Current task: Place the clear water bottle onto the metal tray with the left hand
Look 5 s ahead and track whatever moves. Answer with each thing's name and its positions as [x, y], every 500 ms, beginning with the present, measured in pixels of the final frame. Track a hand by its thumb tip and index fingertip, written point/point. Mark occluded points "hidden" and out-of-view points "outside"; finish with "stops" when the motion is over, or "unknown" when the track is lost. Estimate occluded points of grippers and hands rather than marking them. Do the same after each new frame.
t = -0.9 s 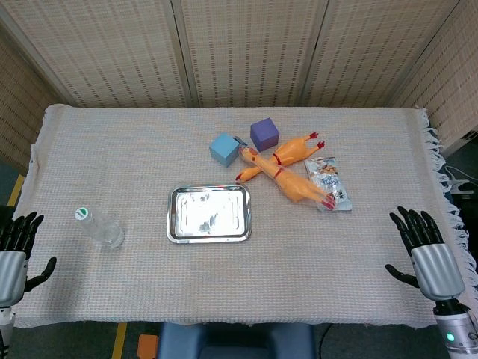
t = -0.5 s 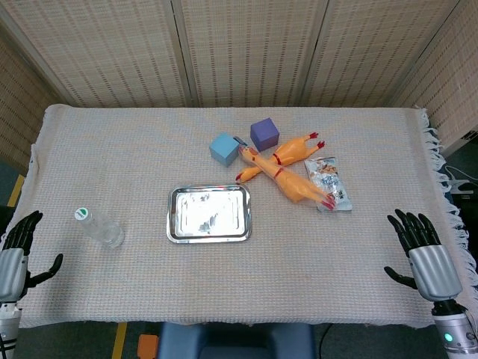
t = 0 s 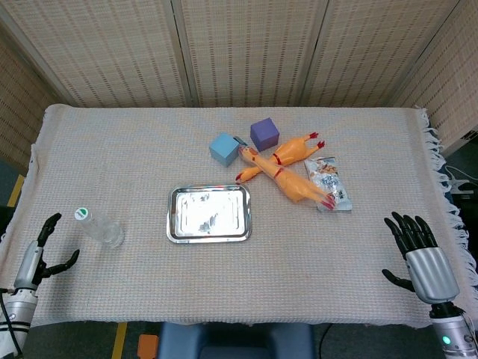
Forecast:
clear water bottle: [101, 228] [101, 228] [105, 226] [102, 228] [104, 227] [114, 219] [125, 221] [122, 223] [79, 203] [125, 233] [108, 206]
left robot hand: [78, 251]/[60, 215] [105, 248]/[88, 215] [113, 241]/[98, 206] [111, 238]/[98, 205] [113, 237]/[106, 211] [124, 230]/[119, 202] [135, 233]/[132, 203] [133, 235]/[130, 205] [93, 213]/[83, 185] [135, 246]/[134, 214] [119, 217]/[114, 189]
right robot hand: [383, 271]/[385, 219] [381, 274]/[382, 222] [380, 276]/[379, 224] [380, 277]/[379, 224] [380, 278]/[378, 225] [377, 279]/[374, 226] stops

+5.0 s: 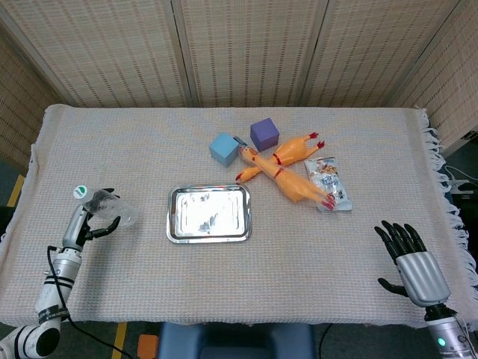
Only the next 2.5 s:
clear water bottle: [108, 206] [176, 206] [190, 211] [188, 209] [186, 210] [184, 210]
left robot hand: [119, 217]/[114, 189] [182, 218]/[180, 189] [196, 221]/[187, 191] [195, 219]/[187, 183] [189, 225]/[181, 188] [186, 228]/[178, 191]

